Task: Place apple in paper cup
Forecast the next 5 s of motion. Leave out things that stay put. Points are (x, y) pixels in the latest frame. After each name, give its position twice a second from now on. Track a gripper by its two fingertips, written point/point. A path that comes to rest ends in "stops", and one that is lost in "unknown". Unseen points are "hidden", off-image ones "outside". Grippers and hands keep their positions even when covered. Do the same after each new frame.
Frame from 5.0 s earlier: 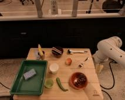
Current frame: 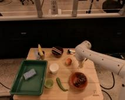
robot's right gripper: (81, 68)/(75, 57) (80, 68)/(73, 58) (79, 67)/(72, 58) (79, 67)/(71, 57) (78, 66)/(70, 57) (77, 65)/(69, 57) (77, 64)/(68, 57) (76, 64)/(67, 57) stops

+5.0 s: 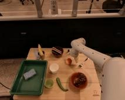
robot's right gripper: (76, 63)/(67, 57) (76, 63)/(66, 57) (76, 63)/(66, 57) (76, 63)/(66, 58) (76, 64)/(66, 58) (75, 63)/(67, 59) (73, 62)/(70, 61) (74, 60)/(73, 60) (74, 60)/(72, 60) (72, 61)/(70, 60) (69, 62)/(68, 62)

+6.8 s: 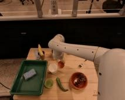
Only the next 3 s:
red apple: (61, 65) (60, 63) (58, 62) (57, 62) (55, 63) (53, 64) (54, 67)
robot's right gripper: (60, 63)/(58, 63) (59, 62)/(57, 61) (57, 61)/(56, 60) (56, 60)/(54, 60) (55, 62)/(52, 62) (57, 63)/(47, 62) (59, 63)/(45, 62)

